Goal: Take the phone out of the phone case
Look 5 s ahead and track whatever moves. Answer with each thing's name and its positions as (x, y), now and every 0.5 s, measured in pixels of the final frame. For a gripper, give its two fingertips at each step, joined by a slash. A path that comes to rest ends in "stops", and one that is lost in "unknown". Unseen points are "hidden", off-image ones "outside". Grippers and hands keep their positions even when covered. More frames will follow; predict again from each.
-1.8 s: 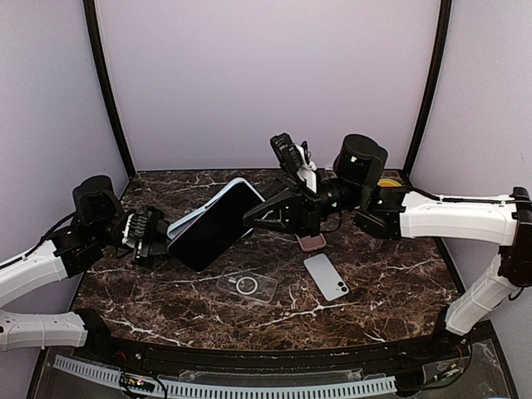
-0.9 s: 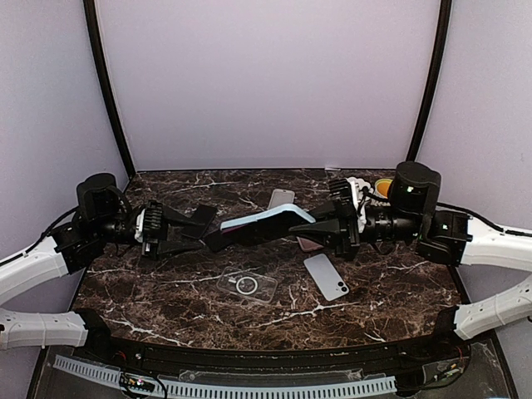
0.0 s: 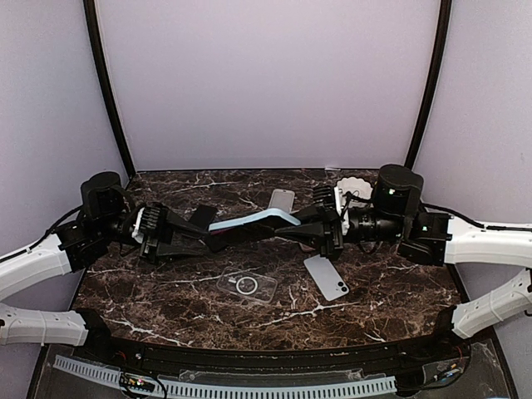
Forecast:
purple phone with black screen: (252, 229) (249, 230) (243, 220) (237, 215) (231, 216) (224, 213) (220, 212) (230, 221) (236, 236) (241, 247) (242, 249)
light blue phone case: (254, 224) (251, 225) (245, 214) (240, 209) (233, 210) (226, 207) (222, 206) (231, 216) (239, 233) (246, 243) (247, 244)
robot's left gripper: (208, 235)/(204, 254) (210, 235)/(205, 257) (213, 229)/(210, 251) (210, 228)/(207, 250) (206, 227)/(204, 245) (200, 225)/(199, 237) (185, 214)/(185, 221) (202, 220)/(203, 225) (215, 236)/(216, 240) (224, 246)/(224, 250) (225, 248)/(225, 252)
robot's right gripper: (275, 231)/(275, 225) (270, 235)/(270, 229) (266, 227)/(266, 221) (264, 221)/(263, 215) (256, 222)/(256, 216) (251, 220)/(251, 214) (241, 214)/(242, 208) (258, 236)/(266, 183) (258, 241)/(270, 198) (234, 241)/(243, 213) (224, 239)/(230, 220)

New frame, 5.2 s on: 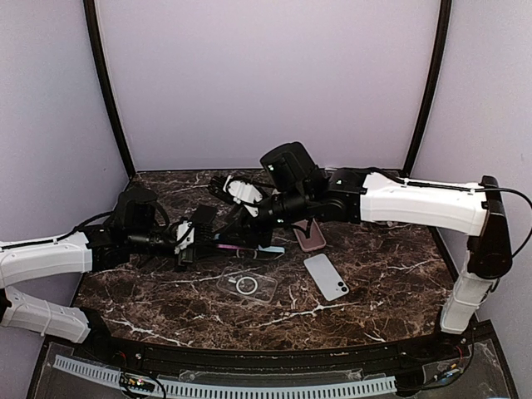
purple phone with black screen: (241, 249) (241, 249) (240, 249) (240, 249) (240, 250) (240, 252) (240, 254) (240, 255) (239, 256) (238, 253) (232, 241)
light blue phone case: (247, 244) (246, 244) (246, 244) (246, 245) (246, 245) (247, 247) (248, 250) (249, 252) (249, 253) (255, 255) (285, 263)
robot's left gripper: (225, 248)/(225, 252) (225, 248)/(225, 251) (224, 248)/(224, 252) (224, 248)/(224, 251) (224, 249)/(224, 252) (223, 249)/(223, 253) (224, 250)/(224, 253) (224, 250)/(224, 254) (223, 251)/(223, 255) (223, 251)/(223, 254) (216, 239)/(216, 243)
robot's right gripper: (221, 238)/(227, 221) (220, 241)/(225, 226) (222, 241)/(225, 231) (223, 241)/(225, 235) (223, 242)/(225, 238) (226, 246)/(227, 242) (229, 248)/(230, 244) (231, 250)/(232, 246) (233, 250)/(234, 246) (237, 247)/(238, 243) (273, 249)/(275, 247)

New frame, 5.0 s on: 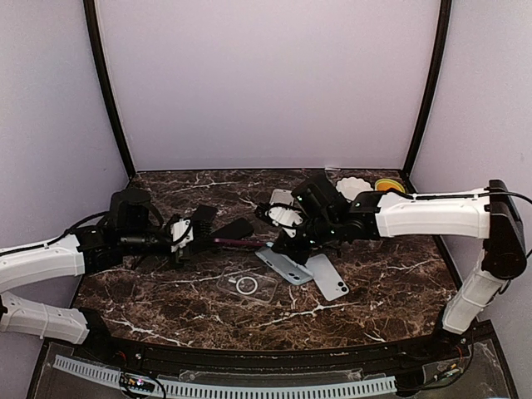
purple phone with black screen: (233, 243) (226, 222) (223, 215) (219, 211) (217, 210) (215, 210) (206, 211) (171, 214) (162, 240) (171, 260) (179, 264)
light blue phone case: (284, 263) (291, 260) (286, 251) (272, 243) (277, 249) (273, 258) stops
robot's left gripper: (216, 239)/(216, 243) (214, 225)/(214, 229) (207, 214)/(208, 218) (205, 211)/(207, 215) (205, 211)/(206, 214) (204, 210)/(205, 214) (200, 210)/(202, 213) (161, 211)/(164, 212) (155, 240)/(158, 239) (160, 255)/(162, 254) (166, 264)/(168, 262)
robot's right gripper: (273, 249)/(275, 247) (288, 245)/(290, 242) (280, 220)/(282, 219) (268, 219)/(270, 218) (276, 226)/(278, 225) (277, 228)/(281, 227) (274, 216)/(287, 212) (280, 204)/(293, 198) (286, 211)/(300, 204) (277, 203)/(294, 195) (275, 202)/(298, 193)

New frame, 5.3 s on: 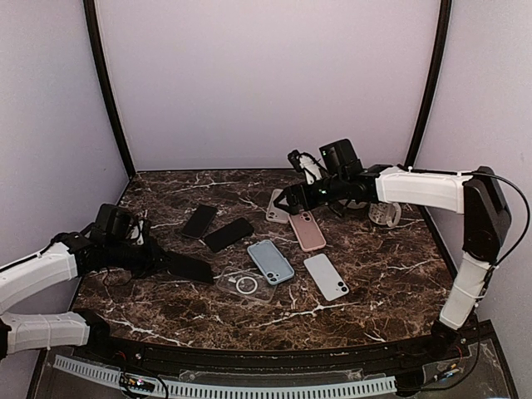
purple phone with black screen: (184, 266) (192, 261) (196, 266) (198, 272) stops
robot's left gripper: (172, 263)/(174, 261) (179, 259)/(182, 257) (174, 269)/(181, 265) (148, 270)/(173, 259) (116, 226)/(146, 223) (109, 231)/(137, 232) (116, 219)/(144, 221) (124, 212)/(151, 216) stops
robot's right gripper: (276, 203)/(299, 195) (279, 209)/(302, 201) (287, 213)/(311, 204) (299, 211)/(324, 201) (334, 194)/(364, 188) (370, 209)/(401, 206) (394, 221)/(425, 221) (397, 209)/(426, 208) stops

